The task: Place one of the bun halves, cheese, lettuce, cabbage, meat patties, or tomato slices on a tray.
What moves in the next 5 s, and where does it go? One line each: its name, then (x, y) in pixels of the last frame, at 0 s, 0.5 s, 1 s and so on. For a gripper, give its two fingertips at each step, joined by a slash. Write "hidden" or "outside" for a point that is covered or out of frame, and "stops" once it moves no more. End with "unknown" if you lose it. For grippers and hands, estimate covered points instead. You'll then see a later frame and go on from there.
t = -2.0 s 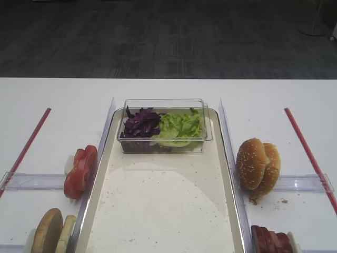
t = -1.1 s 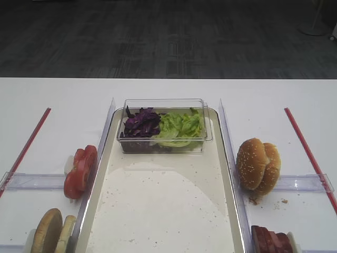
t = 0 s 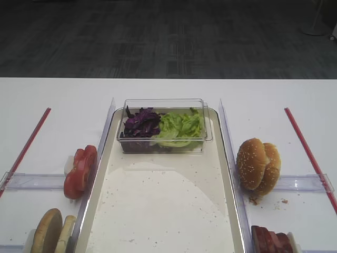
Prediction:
robot's left gripper: outside outside outside outside outside/(11, 214) (7, 230)/(43, 229) outside outside (54, 238)/(87, 242) (54, 233)/(86, 239) (57, 235)/(86, 239)

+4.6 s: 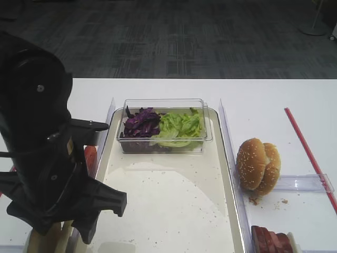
pale bun half: (65, 240) (64, 240) (64, 241) (62, 241) (61, 241) (59, 242) (59, 239) (61, 235) (80, 217) (103, 196) (109, 197)
golden brown bun half: (45, 237) (45, 237) (44, 237) (44, 237) (43, 237) (42, 238) (43, 237) (46, 236) (56, 236) (67, 237) (67, 237)
robot's left gripper: (53, 231)/(84, 236) (58, 236)/(86, 241) (61, 237)/(85, 241) (57, 239)/(80, 244) (56, 240)/(75, 244) (61, 238)/(67, 239) (61, 238)/(65, 239) (62, 235)/(65, 235) (84, 198)/(88, 199) (103, 184)/(107, 184) (108, 187)/(112, 188)

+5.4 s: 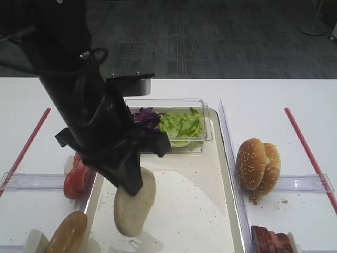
pale bun half: (135, 202) (156, 160) (160, 172) (157, 197) (163, 203) (161, 201) (160, 199) (158, 197) (157, 197) (155, 198) (154, 199)
robot's left gripper: (132, 190)/(135, 191) (151, 149)/(154, 148) (154, 162)/(156, 161) (151, 187)/(153, 187) (156, 193)/(158, 193) (156, 188)/(158, 187) (150, 186)/(152, 185) (152, 188)/(154, 187) (152, 188)/(154, 187) (152, 188)/(154, 187) (149, 190)/(150, 189)

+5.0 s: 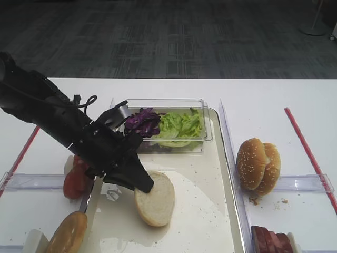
pale bun half: (154, 199) (156, 197) (155, 197) (154, 198) (153, 200) (154, 200) (159, 200) (161, 203) (163, 206) stops
robot's left gripper: (149, 190)/(150, 189) (150, 188)/(151, 187) (150, 188)/(152, 187) (146, 190)/(155, 185) (144, 191)/(158, 183) (143, 193)/(159, 184) (144, 177)/(160, 169) (134, 170)/(152, 164) (125, 151)/(145, 145) (78, 148)/(102, 148) (34, 143)/(60, 150)

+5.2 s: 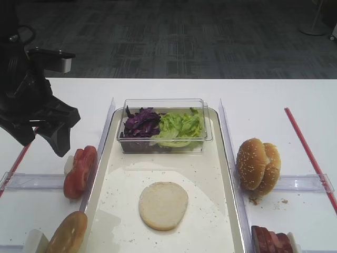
robot's left gripper: (34, 143)/(60, 150) (27, 141)/(53, 149) outside/(19, 141) outside outside/(0, 138) outside outside outside outside outside outside

